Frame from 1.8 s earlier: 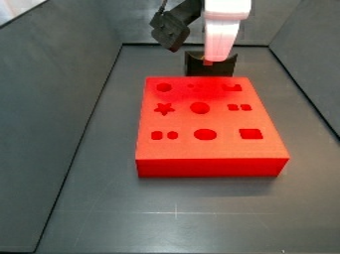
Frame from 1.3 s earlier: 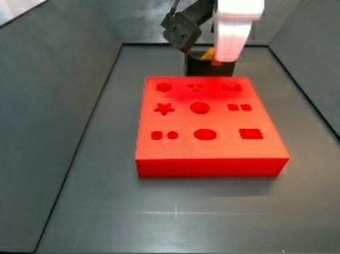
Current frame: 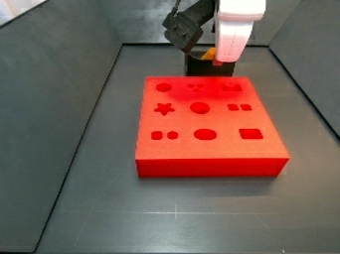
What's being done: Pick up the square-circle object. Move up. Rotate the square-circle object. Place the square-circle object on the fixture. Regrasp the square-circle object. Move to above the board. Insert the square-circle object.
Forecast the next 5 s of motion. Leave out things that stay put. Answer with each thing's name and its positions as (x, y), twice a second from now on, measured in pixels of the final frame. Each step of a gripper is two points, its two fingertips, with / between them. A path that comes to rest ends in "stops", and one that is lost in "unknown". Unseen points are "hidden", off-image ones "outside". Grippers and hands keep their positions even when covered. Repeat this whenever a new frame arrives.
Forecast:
orange two-pronged square-circle peg: (214, 51) (214, 51) (214, 51) (214, 51) (214, 51) (214, 51) (205, 33) (181, 20) (158, 7) (155, 8) (152, 11)
gripper: (218, 64)/(216, 36) (218, 64)/(216, 36) (218, 64)/(216, 36) (218, 64)/(216, 36) (218, 64)/(216, 36) (218, 64)/(216, 36) (208, 33)/(207, 21) (184, 6)/outside outside outside outside

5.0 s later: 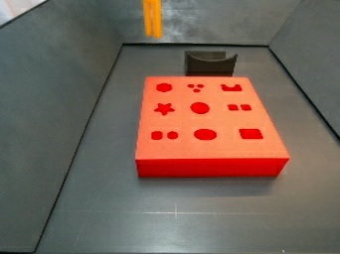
orange two-pronged square-circle peg: (152, 11) (151, 12) (151, 12) (150, 12) (149, 20) (149, 34) (150, 45) (150, 48) stops
gripper: outside outside outside outside outside (142, 17)/(158, 18) (144, 34)/(159, 34) (144, 34)/(159, 34) (135, 34)/(169, 35) (132, 9)/(169, 9) (131, 3)/(168, 1)

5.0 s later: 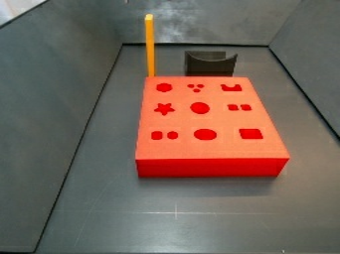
gripper: (131, 3)/(168, 1) (133, 4)/outside (136, 6)/outside (143, 7)/outside (149, 7)/outside (156, 6)/outside (162, 5)/outside (166, 4)/outside (168, 3)/(131, 1) (167, 6)/(130, 6) (167, 31)/(133, 30)

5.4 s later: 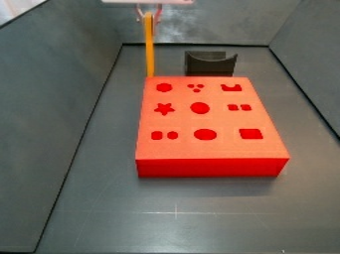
orange two-pronged square-circle peg: (149, 46) (147, 24) (144, 8) (143, 3) (144, 4) (150, 7) (156, 9) (154, 11) (149, 15) (144, 19) (151, 30)
gripper: (158, 34)/(143, 34) (155, 6)/(139, 7) outside outside outside outside outside outside outside outside outside

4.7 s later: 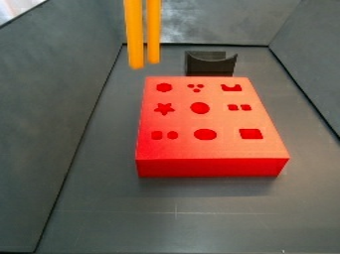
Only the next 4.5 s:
orange two-pronged square-circle peg: (142, 21) (157, 36) (171, 56) (174, 74) (171, 82) (167, 89) (163, 96) (162, 108) (164, 114) (166, 118)
gripper: outside (170, 4)/outside (180, 50)/(176, 38) (182, 68)/(179, 55) (175, 75)/(174, 62) (171, 81)/(171, 67) (168, 87)/(168, 73) (167, 102)/(167, 87) (171, 115)/(172, 100) (170, 116)/(171, 100)

